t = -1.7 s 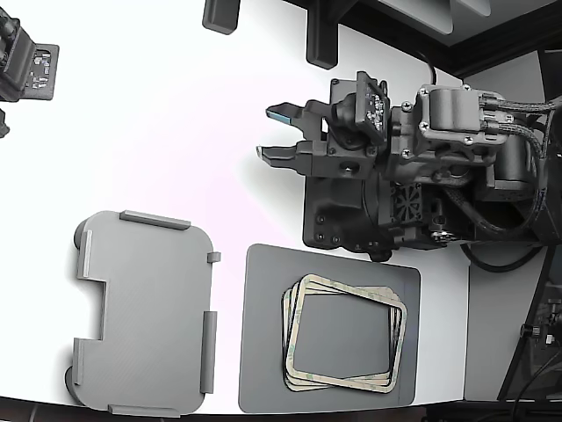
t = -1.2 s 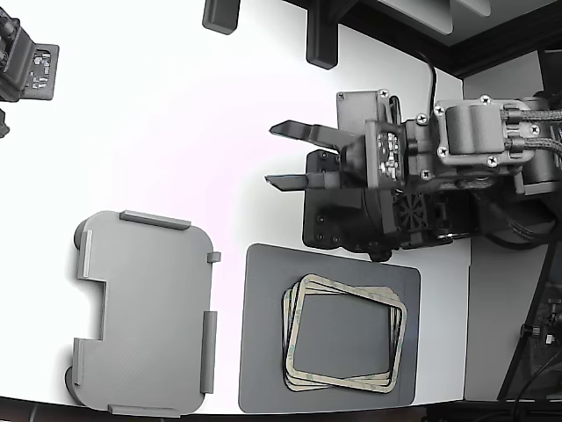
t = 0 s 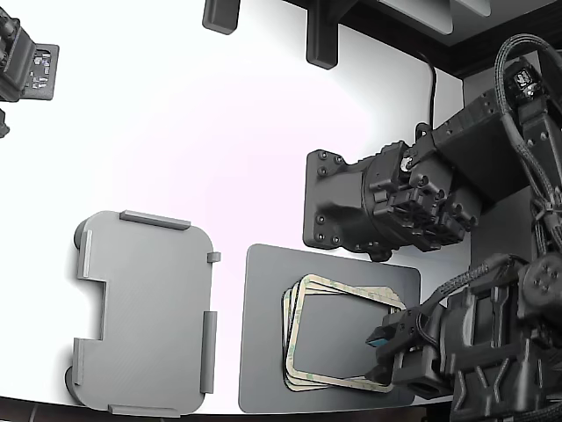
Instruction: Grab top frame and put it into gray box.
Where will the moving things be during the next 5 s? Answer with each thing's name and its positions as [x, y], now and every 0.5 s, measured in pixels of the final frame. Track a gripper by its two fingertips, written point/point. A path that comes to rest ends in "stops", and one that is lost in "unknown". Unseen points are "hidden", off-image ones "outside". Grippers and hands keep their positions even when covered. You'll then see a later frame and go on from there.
beige rectangular frame: [347, 335] [347, 335] [347, 335] [347, 335] [347, 335] [347, 335] [347, 335] [347, 335] [347, 335] [351, 335] [358, 345]
black robot gripper: [366, 342]/[365, 376] [376, 371]/[372, 404] [372, 384]/[367, 411] [370, 382]/[365, 407] [367, 380]/[363, 402] [364, 379]/[361, 400] [362, 379]/[360, 399] [361, 379]/[359, 398] [360, 378]/[358, 395] [362, 381]/[361, 394] [366, 386]/[365, 397]

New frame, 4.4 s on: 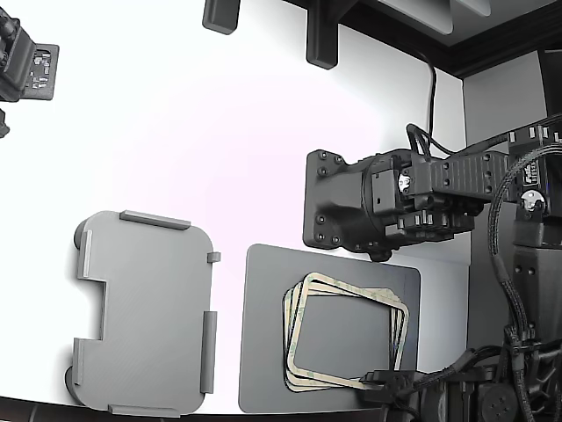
beige rectangular frame: [350, 334] [358, 339] [355, 369] [333, 387] [237, 365] [170, 338] [153, 316] stops
black robot gripper: [359, 380]/[358, 393] [372, 385]/[371, 397] [343, 388]/[341, 398] [305, 367]/[303, 378] [244, 297]/[243, 309] [214, 287]/[212, 296] [206, 280]/[203, 289] [205, 280]/[202, 288] stops

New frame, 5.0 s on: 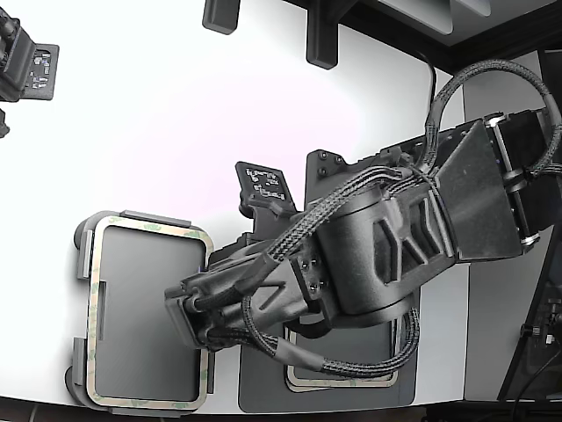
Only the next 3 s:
black robot gripper: [200, 279]/[198, 288] [200, 278]/[197, 288] [202, 261]/[193, 277] [198, 205]/[176, 222] [216, 136]/[194, 161] [256, 99]/[247, 137] [266, 111]/[259, 149]

